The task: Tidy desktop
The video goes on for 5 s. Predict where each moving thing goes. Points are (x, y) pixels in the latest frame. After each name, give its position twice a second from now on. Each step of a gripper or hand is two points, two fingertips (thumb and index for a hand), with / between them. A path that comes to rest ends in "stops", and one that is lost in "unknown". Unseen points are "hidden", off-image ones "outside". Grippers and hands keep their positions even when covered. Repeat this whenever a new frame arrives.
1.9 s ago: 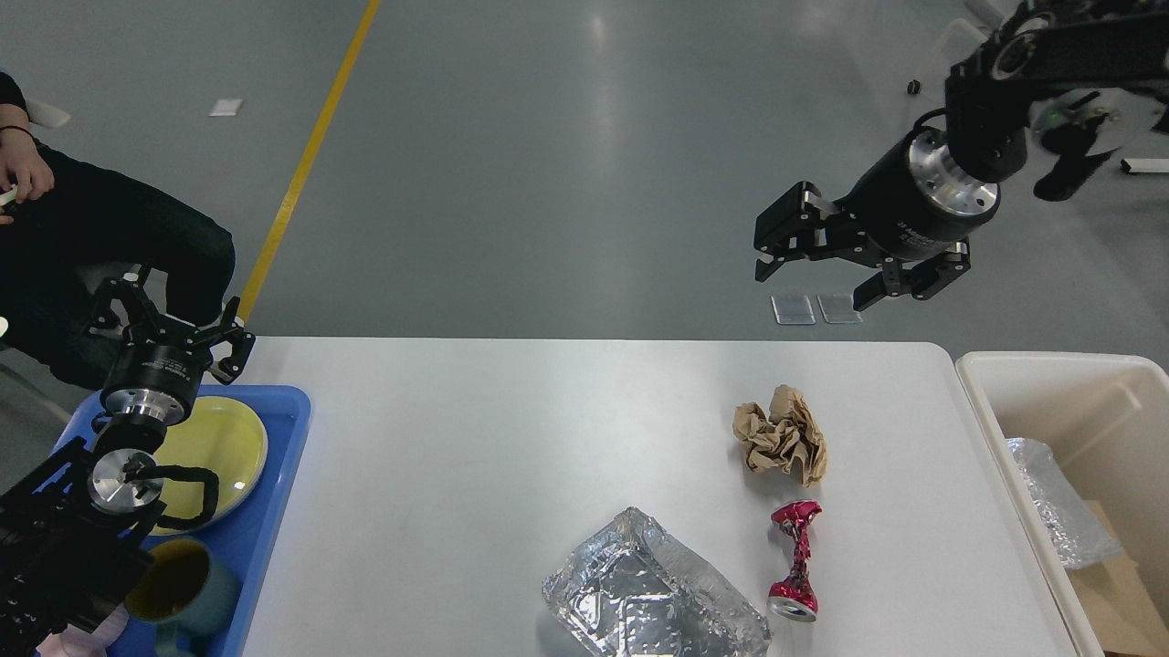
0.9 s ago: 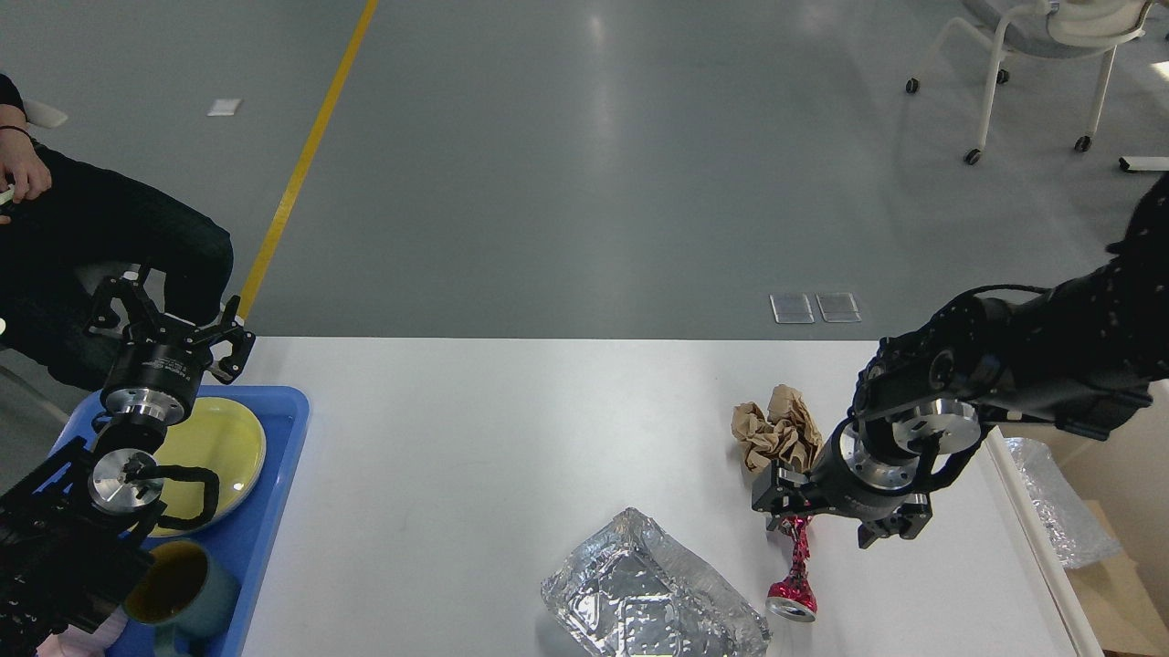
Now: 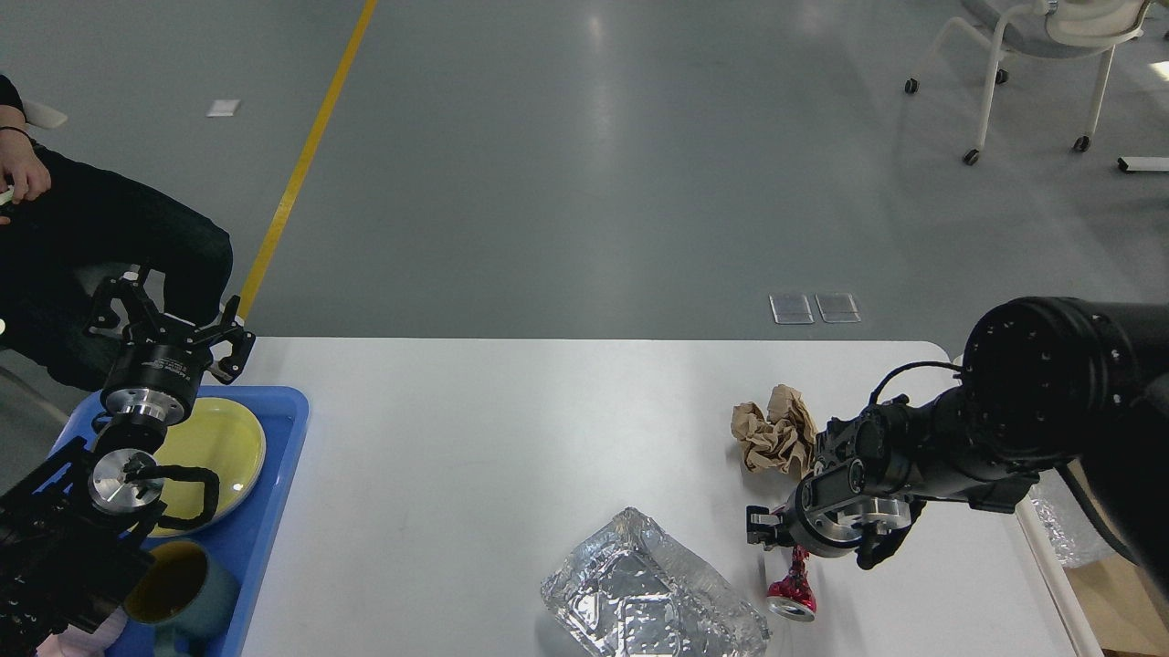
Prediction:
crushed red can: (795, 560) (792, 562) (796, 548) (832, 330) (951, 210) (1107, 345) (1116, 489) (1100, 522) (1094, 516) hidden hidden
robot's right gripper: (770, 533)/(807, 537) (783, 550)/(800, 552) (789, 543)/(789, 543) (805, 360)/(805, 360) (919, 179)/(919, 179) (1128, 350)/(1136, 357) (1154, 405)/outside (1067, 276)/(1136, 327) (857, 222)/(940, 255) (733, 302)/(828, 314) (608, 421)/(691, 417)

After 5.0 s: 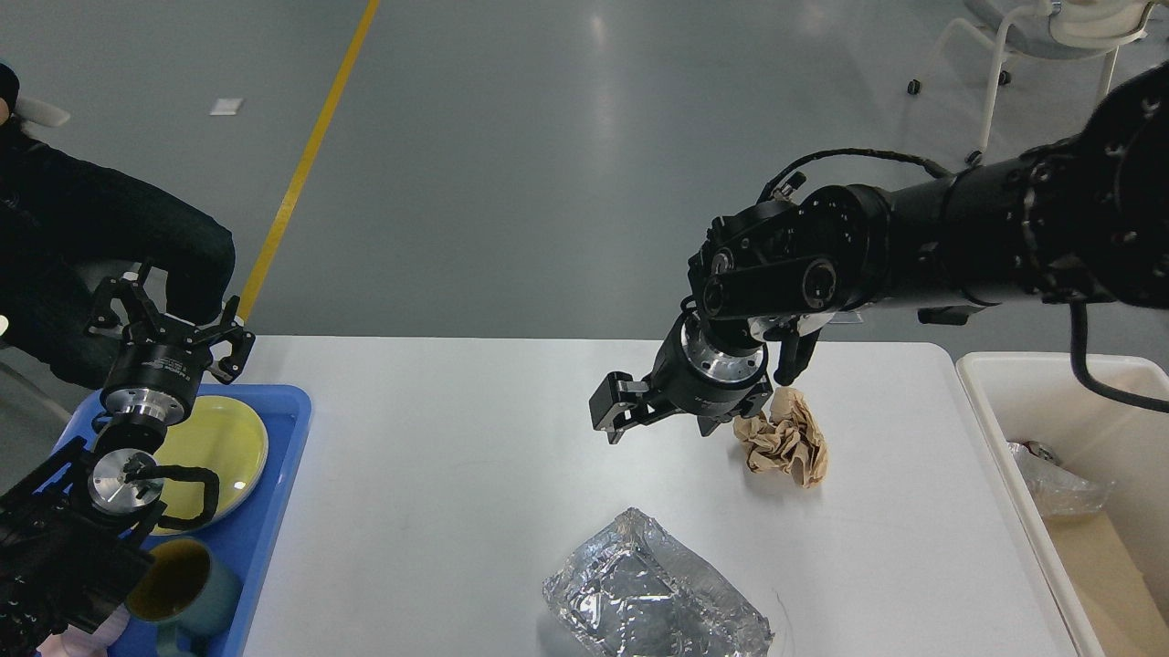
aluminium foil tray: (654, 595) (654, 595) (654, 595) (654, 595) (654, 595) (631, 517) (605, 432) (660, 238) (880, 228) (1096, 378) (1109, 514)
robot's right gripper: (605, 426)/(688, 420) (620, 540)/(687, 495) (628, 567)/(691, 523) (654, 567)/(708, 529) (663, 565)/(702, 536) (680, 558)/(680, 558) (632, 530)/(632, 530) (711, 227)/(711, 227) (1044, 207)/(1044, 207) outside (1165, 421)/outside

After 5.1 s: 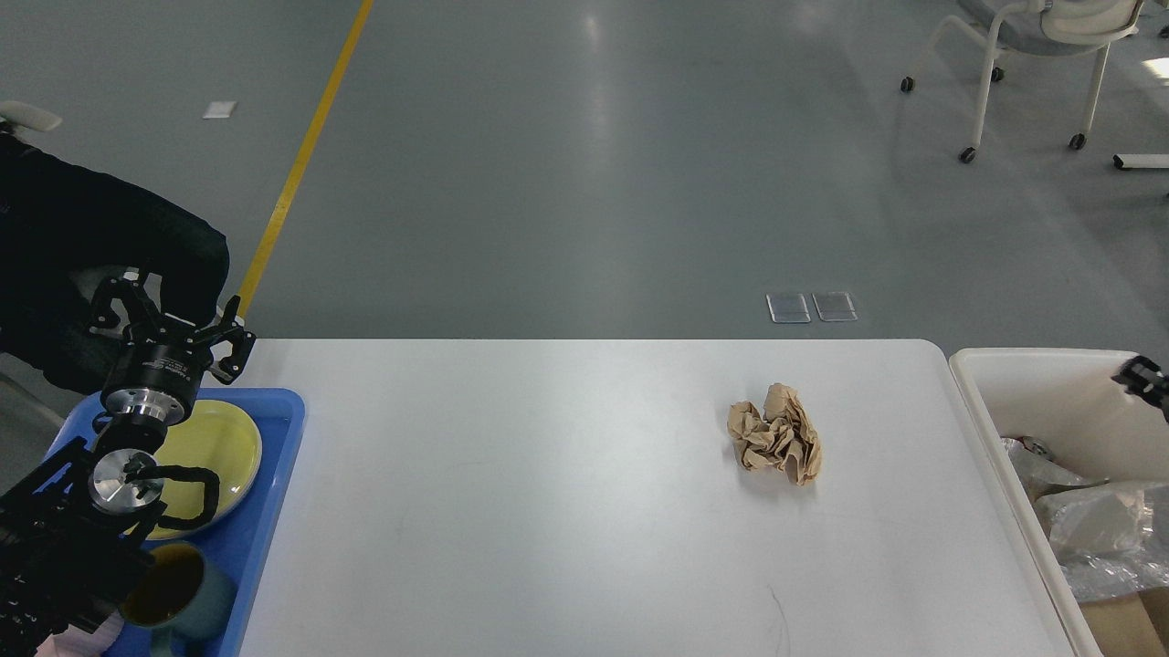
human hand on the left: outside outside outside outside outside outside outside outside outside (101, 238)/(119, 253) (165, 217)/(180, 228)
human hand on the right: outside outside outside outside outside outside outside outside outside (120, 207)/(134, 219) (47, 195)/(59, 204)
robot's right gripper: (1136, 382)/outside (896, 219)/(972, 249) (784, 231)/(879, 244) (732, 354)/(811, 368) (717, 362)/(787, 379) (712, 391)/(780, 410) (717, 399)/(785, 417) (750, 390)/(819, 406) (767, 402)/(834, 420) (777, 405)/(841, 425) (792, 418)/(792, 418)

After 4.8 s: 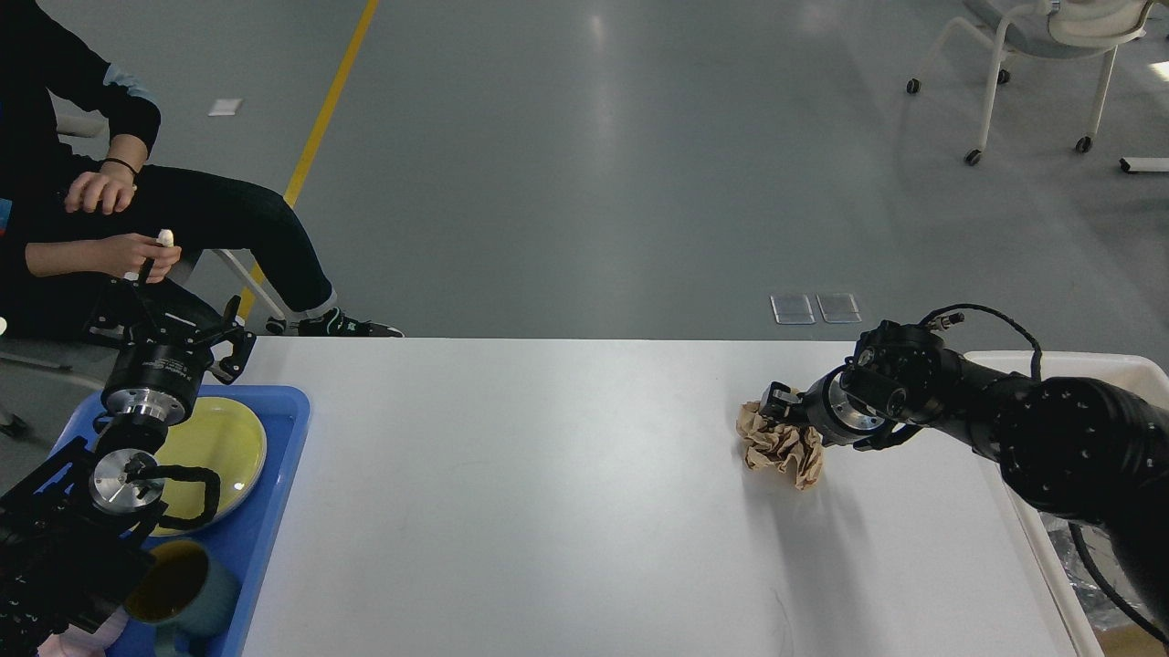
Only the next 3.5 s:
crumpled brown paper: (782, 442) (782, 362) (823, 204) (1049, 329) (1138, 418) (1125, 554) (1117, 625) (1114, 622)
human hand on the left: (161, 241)/(177, 252) (175, 165)/(186, 176) (16, 84)/(31, 97) outside outside outside outside outside
human hand on the right: (69, 204)/(86, 212) (1, 175)/(1, 188) outside outside outside outside outside outside
robot's right gripper: (794, 420)/(794, 420) (801, 358)/(801, 358) (846, 194)/(846, 194) (1135, 326)/(1135, 326) (1165, 389)/outside (1155, 362)/outside (1038, 245)/(1020, 314) (955, 201)/(898, 254)

